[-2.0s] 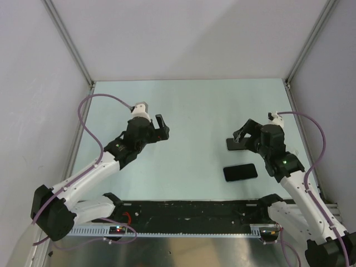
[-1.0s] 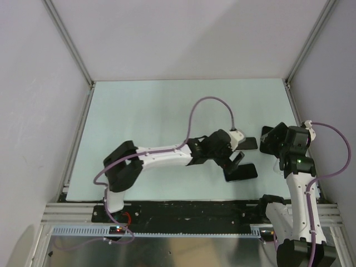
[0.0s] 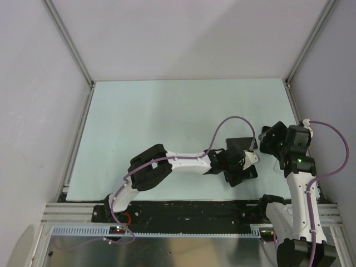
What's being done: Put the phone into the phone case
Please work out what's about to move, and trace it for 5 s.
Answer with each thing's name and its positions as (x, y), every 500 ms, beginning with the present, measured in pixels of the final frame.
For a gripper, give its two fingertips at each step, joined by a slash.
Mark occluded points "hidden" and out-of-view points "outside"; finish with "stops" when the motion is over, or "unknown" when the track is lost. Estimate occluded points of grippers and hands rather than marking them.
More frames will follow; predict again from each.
black phone with blue edge: (240, 172) (237, 170) (232, 166) (231, 166) (230, 166) (230, 166) (230, 166) (230, 166) (230, 166) (230, 166) (227, 166)
robot's left gripper: (233, 166)/(240, 183) (234, 166)/(240, 180) (217, 164)/(223, 173) (197, 159)/(209, 172) (222, 154)/(230, 170) (229, 160)/(233, 178) (234, 158)/(235, 177) (234, 160)/(234, 178) (233, 157)/(235, 175) stops
robot's right gripper: (261, 136)/(274, 150) (260, 136)/(274, 150) (260, 135)/(273, 149) (252, 138)/(266, 151) (253, 136)/(267, 149) (252, 136)/(265, 149) stops

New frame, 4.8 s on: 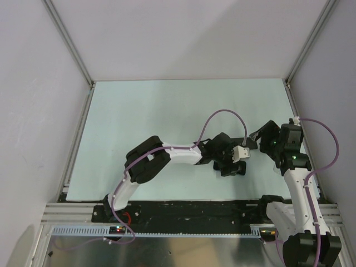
black phone with blue edge: (230, 166) (220, 166) (195, 158) (169, 150) stops
black phone case: (269, 140) (269, 140) (269, 140) (269, 140) (269, 140) (269, 140) (269, 140) (269, 140) (261, 132) (217, 137) (194, 147)
robot's left gripper: (234, 160)/(235, 175) (225, 159)/(231, 172) (188, 152)/(201, 157) (162, 146)/(175, 145) (158, 148)/(175, 145) (160, 149)/(176, 146) (160, 148)/(177, 145) (159, 149)/(176, 146) (158, 148)/(175, 145) (146, 143)/(162, 137) (149, 148)/(166, 144)
robot's right gripper: (251, 135)/(264, 148) (251, 135)/(264, 148) (247, 136)/(260, 148) (257, 140)/(268, 152) (267, 140)/(276, 151) (265, 131)/(270, 136) (261, 135)/(265, 138) (263, 135)/(263, 135) (262, 125)/(262, 125) (203, 128)/(203, 128) (185, 143)/(193, 144)

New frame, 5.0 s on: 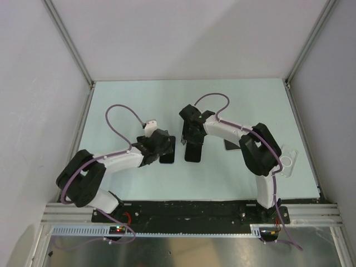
black phone with blue edge: (167, 149) (167, 149) (168, 149) (169, 150) (172, 151) (178, 148) (187, 146) (193, 148) stops
robot's left gripper: (150, 150)/(167, 146) (158, 147)/(176, 146) (160, 148)/(176, 149) (163, 148)/(176, 149) (165, 150)/(178, 151) (171, 146)/(185, 147) (183, 143)/(197, 144) (187, 147)/(201, 147) (187, 146)/(202, 146) (183, 140)/(198, 140) (173, 144)/(180, 144)
robot's right gripper: (185, 143)/(194, 145) (197, 127)/(207, 131) (200, 133)/(210, 137) (200, 138)/(210, 141) (200, 143)/(209, 146) (205, 145)/(206, 146) (206, 147)/(206, 147) (205, 146)/(205, 146) (206, 145)/(206, 145) stops

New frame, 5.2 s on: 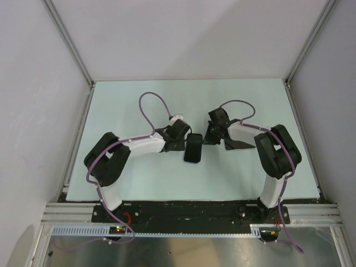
black phone with blue edge: (194, 148) (193, 150) (190, 158) stops
black phone case: (194, 148) (193, 150) (190, 158) stops
robot's left gripper: (176, 147)/(182, 147) (179, 151)/(184, 151) (176, 160)/(181, 160) (172, 154)/(178, 154) (178, 148)/(183, 148) (180, 150)/(184, 150) (181, 151)/(185, 151) (183, 151)/(185, 151) (182, 150)/(184, 150) (184, 147)/(184, 147) (184, 145)/(184, 145)
robot's right gripper: (203, 143)/(204, 143) (201, 143)/(202, 143) (199, 155)/(200, 155) (205, 153)/(207, 153) (198, 146)/(200, 147) (198, 147)/(200, 147) (197, 147)/(199, 148) (196, 146)/(198, 147) (195, 146)/(197, 146) (196, 146)/(197, 146) (194, 143)/(197, 143)

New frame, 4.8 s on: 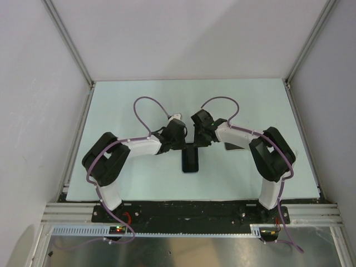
robot's left gripper: (185, 145)/(185, 145) (185, 129)/(187, 129) (188, 134)/(189, 134) (189, 137)/(189, 137) (186, 141)/(186, 141) (176, 149)/(176, 149) (169, 139)/(171, 139) (179, 134)/(179, 134) (182, 139)/(182, 139) (172, 147)/(172, 147) (173, 159)/(173, 159)
robot's right gripper: (195, 145)/(197, 146) (196, 144)/(198, 144) (195, 177)/(197, 177) (190, 179)/(191, 179) (190, 174)/(191, 174) (201, 162)/(202, 162) (206, 159)/(207, 159) (198, 169)/(199, 169) (197, 166)/(197, 166) (203, 158)/(203, 158) (207, 150)/(209, 150)

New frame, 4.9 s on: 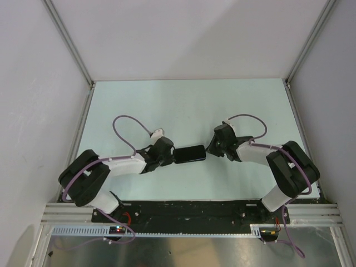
robot's left gripper: (172, 158)/(172, 158) (172, 160)/(172, 160) (174, 157)/(174, 157) (175, 155)/(175, 155) (175, 155)/(175, 155) (174, 154)/(174, 154) (169, 151)/(170, 150) (181, 166)/(181, 166) (179, 160)/(179, 160) (173, 154)/(173, 154) (177, 158)/(177, 158)
robot's right gripper: (207, 150)/(208, 151) (211, 148)/(215, 149) (205, 152)/(209, 153) (207, 153)/(207, 153) (207, 153)/(207, 153) (206, 154)/(206, 154) (200, 136)/(200, 136) (200, 139)/(200, 139) (202, 147)/(202, 147) (203, 163)/(203, 163) (200, 159)/(203, 159)

